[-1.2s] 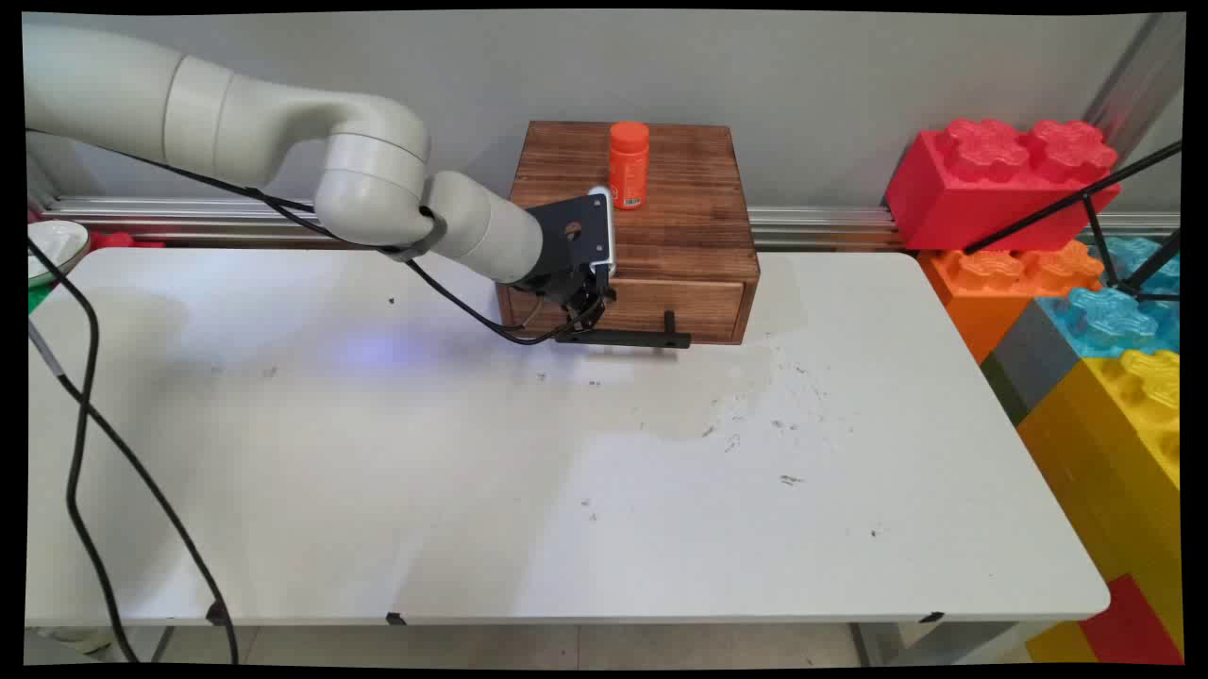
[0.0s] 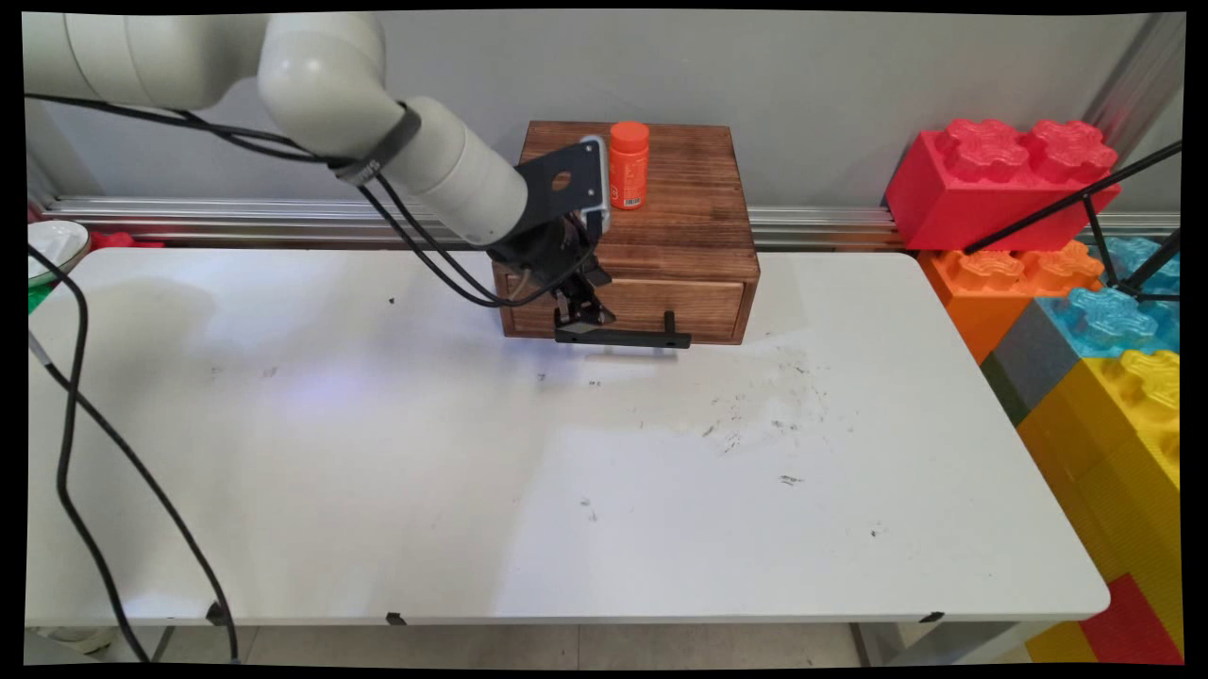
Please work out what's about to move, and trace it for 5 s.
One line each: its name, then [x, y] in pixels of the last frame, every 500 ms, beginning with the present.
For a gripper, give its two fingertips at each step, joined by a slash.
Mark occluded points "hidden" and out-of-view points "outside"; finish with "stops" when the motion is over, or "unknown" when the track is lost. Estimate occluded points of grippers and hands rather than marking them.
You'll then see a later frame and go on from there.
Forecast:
wooden drawer with black handle: [625, 249] [625, 249] [625, 249] [625, 249] [625, 249] [625, 249] [625, 249] [625, 256] [625, 271] [625, 289] [625, 308]
black robot gripper: [602, 326]/[604, 281] [590, 343]/[589, 295] [577, 360]/[574, 309] [591, 368]/[586, 317] [603, 377]/[598, 325] [615, 386]/[609, 333] [618, 395]/[613, 340] [619, 413]/[613, 352] [621, 435]/[615, 370] [620, 463]/[614, 394] [620, 493]/[614, 419]

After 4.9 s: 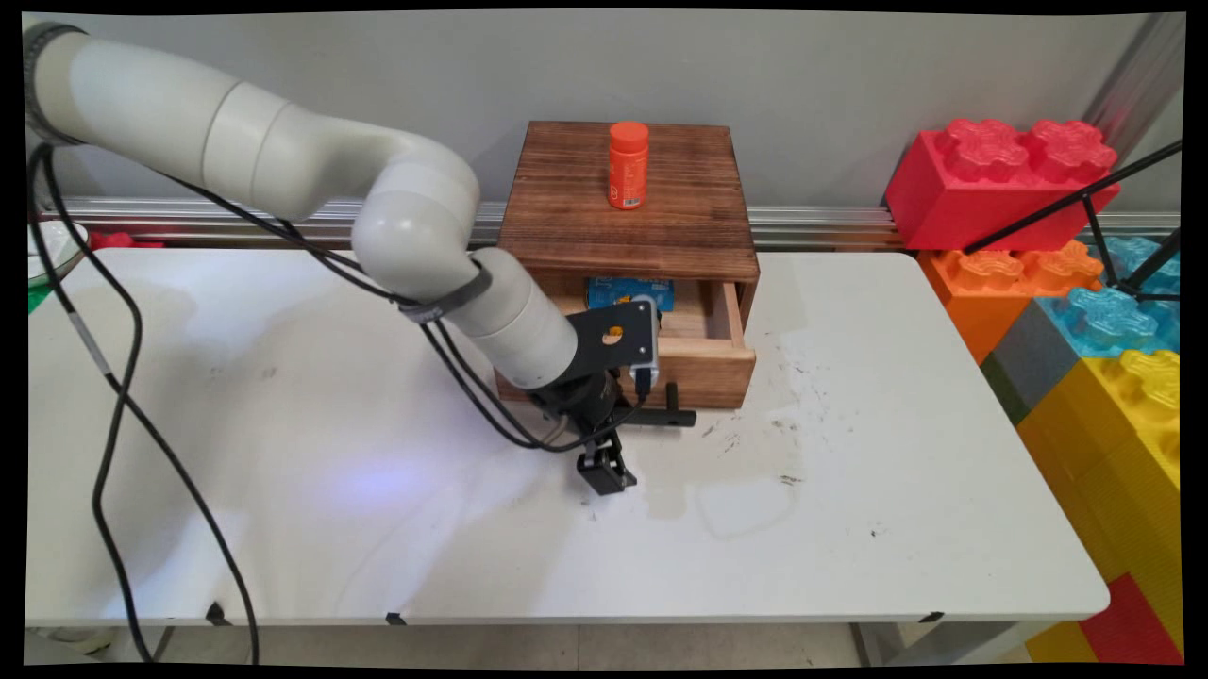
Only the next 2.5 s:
wooden drawer with black handle: [625, 306] [625, 326] [625, 346] [625, 361] [625, 373] [625, 385]
small blue box: [630, 290] [630, 308] [629, 326] [629, 338] [629, 348] [629, 358]
orange and black toy: [623, 328] [624, 347] [625, 365] [625, 377] [625, 388] [625, 398]
black robot gripper: [619, 488]/[613, 415] [624, 520]/[616, 442] [628, 552]/[619, 470] [622, 576]/[616, 489] [612, 599]/[608, 505] [606, 621]/[604, 521]

